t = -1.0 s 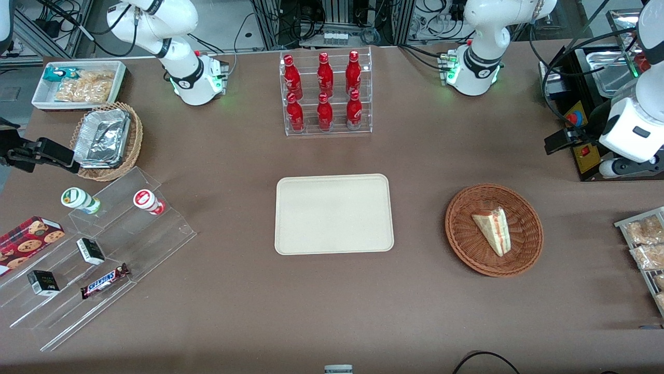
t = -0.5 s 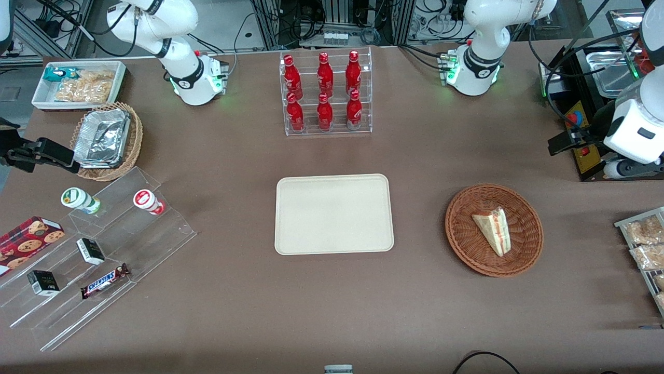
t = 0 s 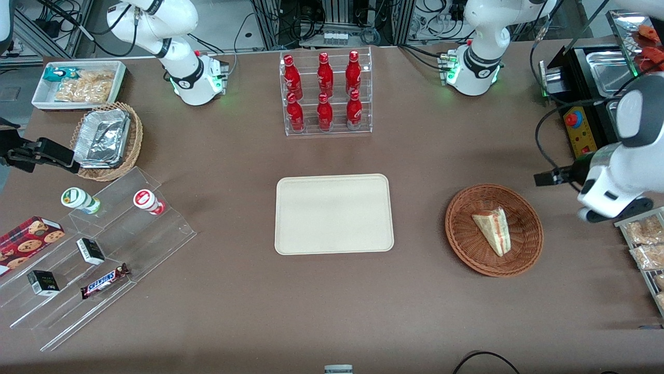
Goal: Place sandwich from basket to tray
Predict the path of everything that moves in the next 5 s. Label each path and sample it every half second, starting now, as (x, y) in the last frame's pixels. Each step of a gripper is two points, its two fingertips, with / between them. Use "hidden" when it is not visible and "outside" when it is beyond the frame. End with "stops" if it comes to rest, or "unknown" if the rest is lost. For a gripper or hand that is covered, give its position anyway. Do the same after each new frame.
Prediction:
wrapped triangular sandwich: (493, 231) (493, 231) (493, 231) (491, 233) (488, 233) (459, 224) (430, 219) (402, 216) (373, 213) (352, 208) (340, 205)
gripper: (536, 179)/(572, 170) (502, 214)/(530, 201) (483, 228)/(507, 215) (480, 227)/(495, 219) (486, 225)/(492, 222) (468, 215)/(473, 213) (410, 195)/(415, 194) (384, 190)/(389, 190) (367, 192)/(372, 191) (344, 188)/(350, 187) (333, 191)/(341, 189)

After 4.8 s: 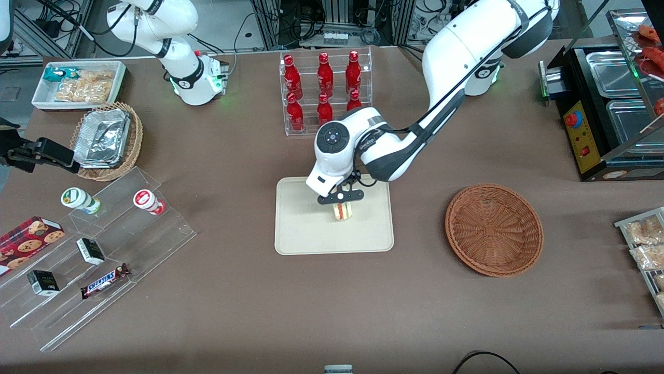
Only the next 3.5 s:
gripper: (335, 187)/(341, 186) (328, 197)/(347, 193) (330, 207)/(358, 200) (388, 210)/(419, 195) (512, 175)/(550, 162) (581, 152)/(621, 143) (573, 147)/(615, 141) (561, 137)/(604, 133)

